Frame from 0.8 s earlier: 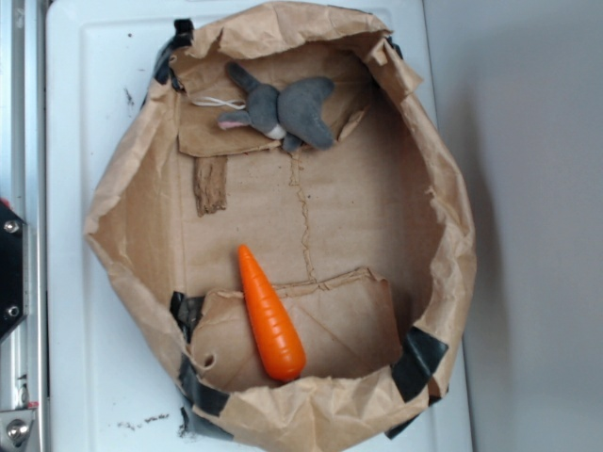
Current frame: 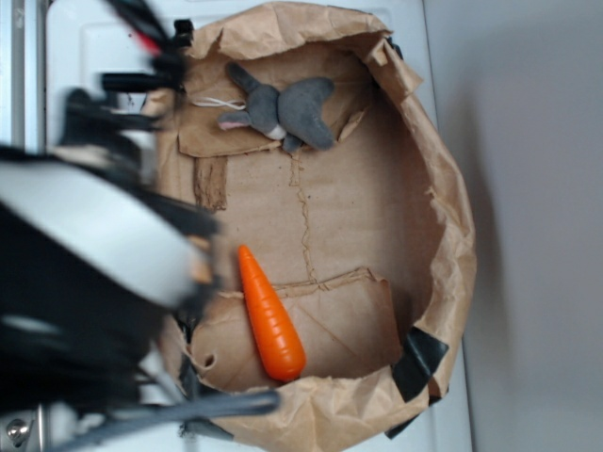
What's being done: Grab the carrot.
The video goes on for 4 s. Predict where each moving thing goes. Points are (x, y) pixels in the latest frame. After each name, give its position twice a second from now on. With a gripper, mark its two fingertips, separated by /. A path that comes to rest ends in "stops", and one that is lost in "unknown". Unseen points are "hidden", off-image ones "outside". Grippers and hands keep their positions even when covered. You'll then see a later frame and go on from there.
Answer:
orange toy carrot: (273, 320) (273, 320) (273, 320) (273, 320) (273, 320) (267, 321) (236, 327) (270, 284) (352, 210)
robot's right gripper: (132, 178)/(129, 312) (309, 174)/(272, 290) (357, 163)/(312, 248) (333, 195)/(275, 256) (337, 256)/(271, 313) (321, 306)/(252, 344) (241, 343)/(185, 379) (259, 325)/(203, 357) (380, 219)/(334, 270)

